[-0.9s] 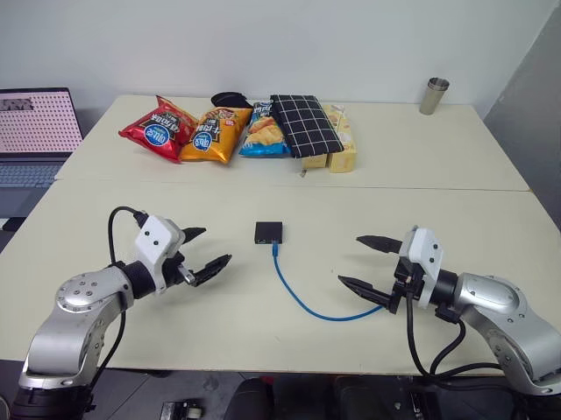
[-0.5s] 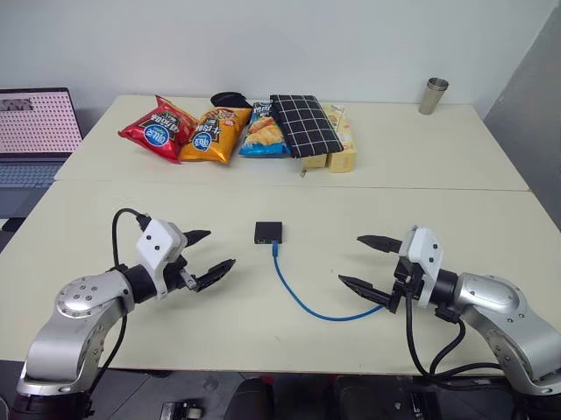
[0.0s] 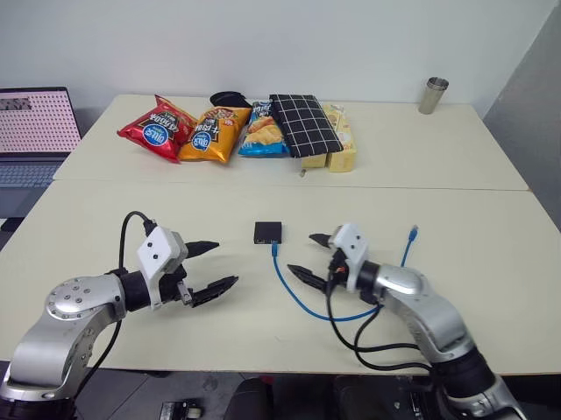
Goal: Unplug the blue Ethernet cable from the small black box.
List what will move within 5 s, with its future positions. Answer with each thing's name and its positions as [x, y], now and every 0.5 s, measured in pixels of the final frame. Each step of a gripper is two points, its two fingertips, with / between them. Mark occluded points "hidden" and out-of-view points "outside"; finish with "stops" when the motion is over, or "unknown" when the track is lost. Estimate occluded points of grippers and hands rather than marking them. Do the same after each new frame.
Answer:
small black box: [268, 233] [265, 233] [263, 235] [256, 245] [250, 255] [251, 258] [256, 263] [260, 269] [261, 273] [261, 277] [263, 283]
blue Ethernet cable: [350, 318] [352, 318] [359, 313] [365, 296] [370, 279] [375, 277] [379, 282] [383, 286] [383, 289] [384, 292] [384, 297]
left gripper: [220, 244]/[238, 277] [218, 240]/[236, 274] [218, 238]/[235, 269] [233, 240]/[244, 265] [248, 242]/[253, 260] [254, 245]/[257, 261] [260, 253]/[262, 270] [266, 262]/[266, 278] [266, 266]/[266, 283] [266, 271]/[266, 287] [267, 276]/[267, 293]
right gripper: [309, 236]/[287, 265] [290, 240]/[276, 257] [281, 240]/[274, 247] [276, 239]/[274, 247] [272, 237]/[274, 246] [274, 237]/[274, 251] [280, 241]/[277, 264] [284, 250]/[280, 278] [283, 258]/[279, 278] [282, 266]/[278, 277] [283, 273]/[281, 282]

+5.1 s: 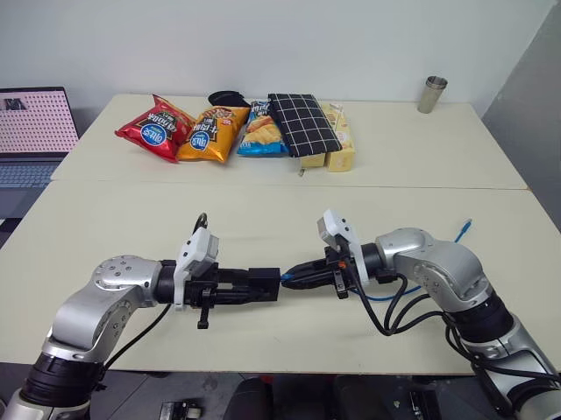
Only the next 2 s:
small black box: [264, 284] [255, 286] [246, 263] [236, 237] [227, 210]
blue Ethernet cable: [384, 298] [398, 303] [416, 298] [430, 293] [444, 289]
left gripper: [267, 276]/[267, 294] [259, 279]/[259, 296] [250, 256]/[252, 271] [240, 228]/[246, 242] [231, 201]/[239, 213]
right gripper: [284, 275]/[281, 283] [302, 269]/[299, 277] [313, 241]/[308, 254] [316, 226]/[307, 247] [319, 212]/[306, 240]

